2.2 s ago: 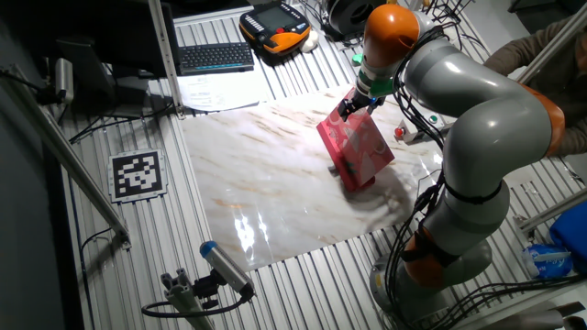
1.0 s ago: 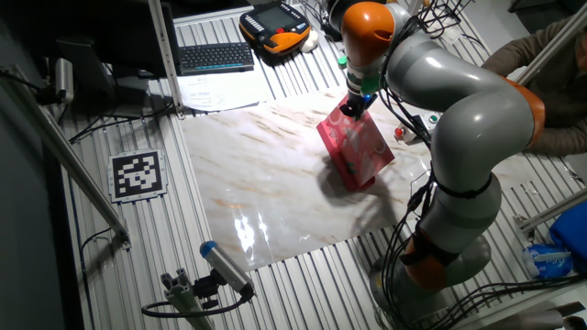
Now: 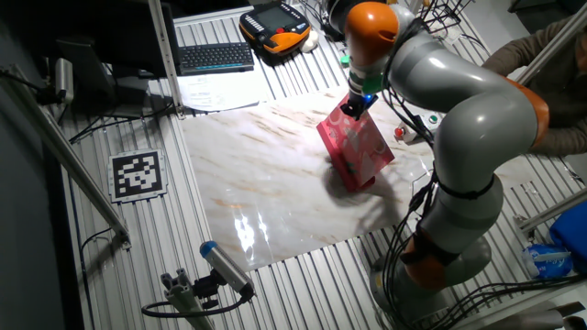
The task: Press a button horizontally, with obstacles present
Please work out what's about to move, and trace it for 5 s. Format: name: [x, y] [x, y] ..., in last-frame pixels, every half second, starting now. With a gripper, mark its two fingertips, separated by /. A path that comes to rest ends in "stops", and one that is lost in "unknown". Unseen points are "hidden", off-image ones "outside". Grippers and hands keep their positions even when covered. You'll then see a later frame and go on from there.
gripper: [355, 119]/[355, 119] [354, 119]/[354, 119] [358, 112]/[358, 112] [373, 102]/[373, 102] [381, 104]/[381, 104] [381, 105]/[381, 105] [381, 105]/[381, 105] [381, 104]/[381, 104] [383, 106]/[383, 106] [384, 116]/[384, 116] [387, 123]/[387, 123]

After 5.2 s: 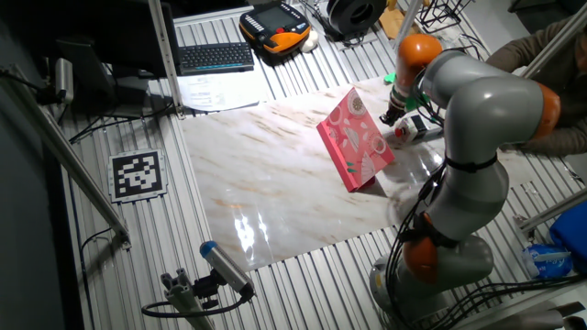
gripper: [388, 124]/[388, 124] [389, 129]/[389, 129] [389, 129]/[389, 129] [390, 129]/[390, 129] [391, 130]/[391, 130] [391, 133]/[391, 133] [395, 134]/[395, 134] [397, 132]/[397, 132] [390, 131]/[390, 131] [387, 126]/[387, 126] [391, 123]/[391, 123]

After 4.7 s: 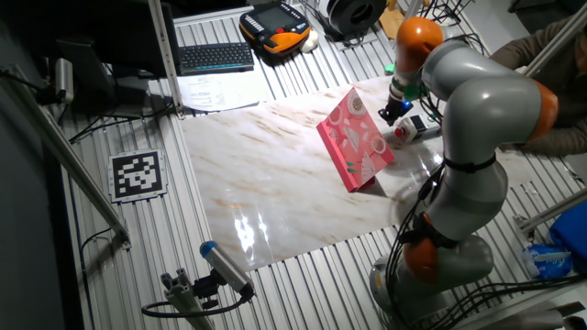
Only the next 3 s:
gripper: [388, 125]/[388, 125] [392, 123]/[392, 123] [391, 123]/[391, 123] [390, 123]/[390, 123] [390, 123]/[390, 123] [391, 120]/[391, 120] [399, 114]/[399, 114]

